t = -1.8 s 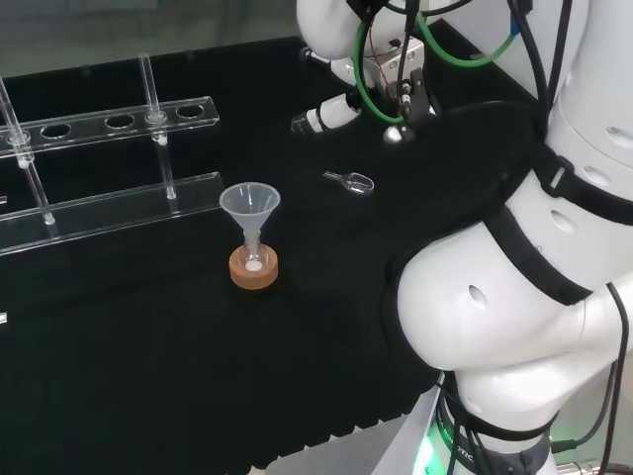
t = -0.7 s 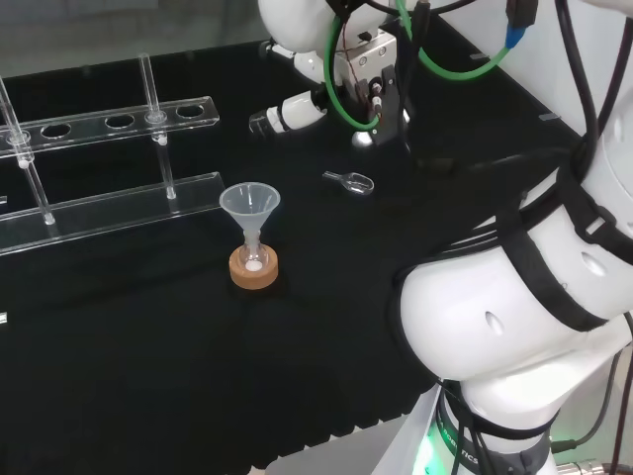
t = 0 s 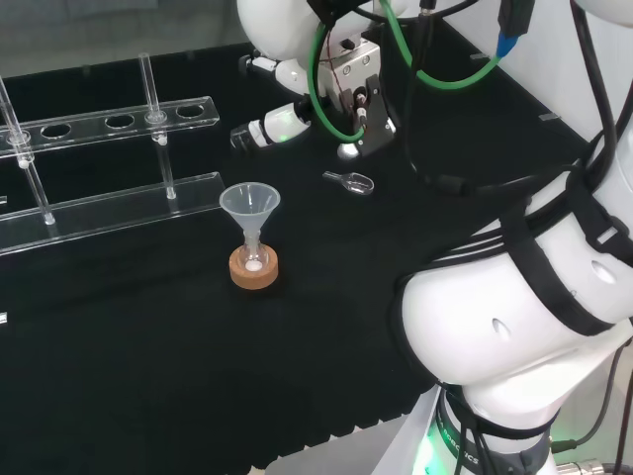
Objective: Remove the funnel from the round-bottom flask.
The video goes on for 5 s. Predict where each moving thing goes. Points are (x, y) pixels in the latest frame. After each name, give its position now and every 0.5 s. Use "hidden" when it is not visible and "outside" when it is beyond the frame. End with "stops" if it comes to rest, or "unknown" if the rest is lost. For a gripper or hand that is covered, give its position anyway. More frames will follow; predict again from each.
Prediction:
robot's hand: (243, 100) (225, 119) (215, 142) (214, 161) (214, 177) (215, 196) (222, 199) (223, 188) (222, 185) (219, 196) (221, 203)

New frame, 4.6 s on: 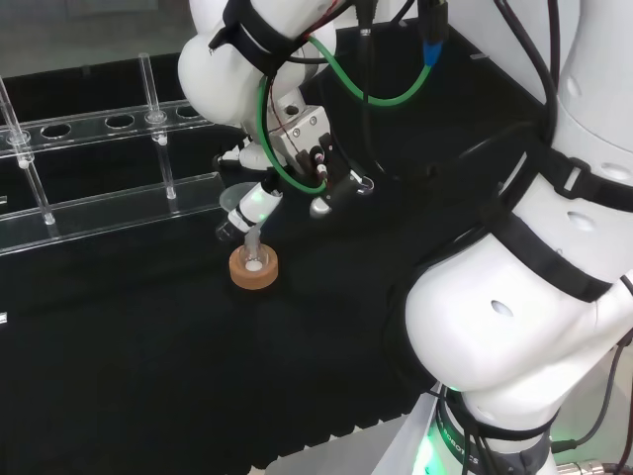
robot's hand: (219, 198) (221, 204) (217, 203) (222, 200) (235, 195) (236, 200) (224, 205) (228, 204) (226, 206) (232, 205) (231, 206)

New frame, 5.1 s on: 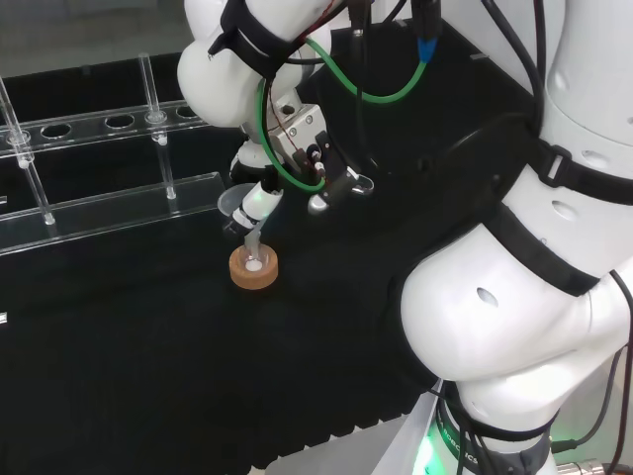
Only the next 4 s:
translucent plastic funnel: (248, 211) (247, 211) (251, 206) (252, 203) (253, 199) (253, 196) (252, 187) (251, 179) (249, 159)
robot's hand: (232, 207) (231, 208) (241, 205) (239, 200) (237, 201) (240, 195) (239, 187) (239, 179) (237, 160)

